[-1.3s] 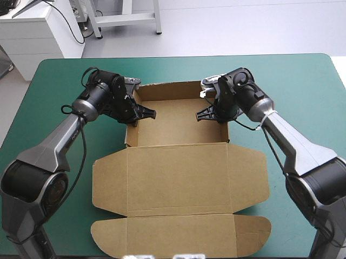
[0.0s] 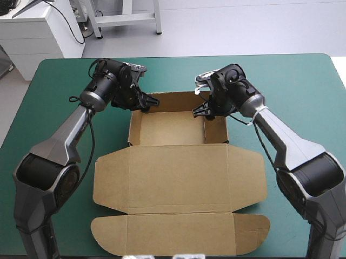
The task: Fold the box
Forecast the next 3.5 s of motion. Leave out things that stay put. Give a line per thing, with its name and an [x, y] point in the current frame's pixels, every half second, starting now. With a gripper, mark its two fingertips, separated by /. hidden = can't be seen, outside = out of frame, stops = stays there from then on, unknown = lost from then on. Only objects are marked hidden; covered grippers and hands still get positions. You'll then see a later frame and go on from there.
brown cardboard box: [180, 177] [180, 177] [180, 177] [180, 177] [186, 176] [233, 155] [287, 160] [295, 163]
left gripper: [147, 112]/[143, 112] [134, 88]/[130, 89] [104, 93]/[99, 95] [79, 160]/[76, 162] [76, 205]/[72, 204] [79, 216]/[74, 215] stops
right gripper: [208, 119]/[212, 119] [215, 110]/[220, 110] [219, 115]/[230, 113] [216, 126]/[226, 124] [223, 125]/[227, 124] [273, 107]/[277, 107] outside [345, 114]/[345, 117]

